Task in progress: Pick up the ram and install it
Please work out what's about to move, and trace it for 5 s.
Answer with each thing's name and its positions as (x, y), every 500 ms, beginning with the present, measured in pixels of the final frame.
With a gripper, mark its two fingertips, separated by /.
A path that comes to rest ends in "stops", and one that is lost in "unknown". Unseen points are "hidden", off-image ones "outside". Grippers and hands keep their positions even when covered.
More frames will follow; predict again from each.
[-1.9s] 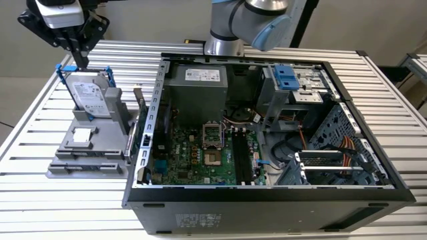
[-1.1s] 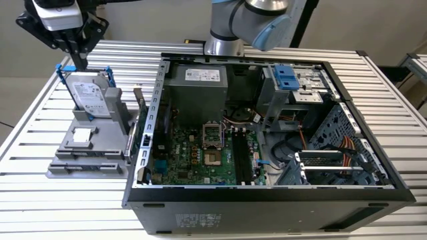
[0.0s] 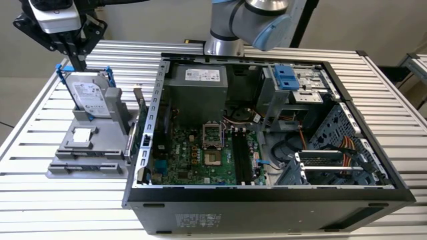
gripper: (81, 68)/(81, 68) (80, 69)/(80, 69) (79, 71)/(79, 71) (77, 72)/(77, 72) (76, 73)/(76, 73) (75, 75)/(75, 75) (74, 77)/(74, 77) (73, 79)/(73, 79) (71, 82)/(71, 82) (69, 84)/(69, 84) (68, 87)/(68, 87)

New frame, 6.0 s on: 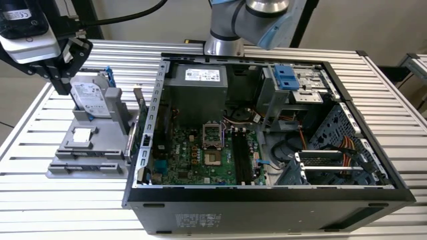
gripper: (65, 91)/(65, 91) (65, 91)/(65, 91) (65, 91)/(65, 91) (66, 91)/(66, 91) (63, 91)/(63, 91) (60, 91)/(60, 91) (58, 91)/(58, 91) stops

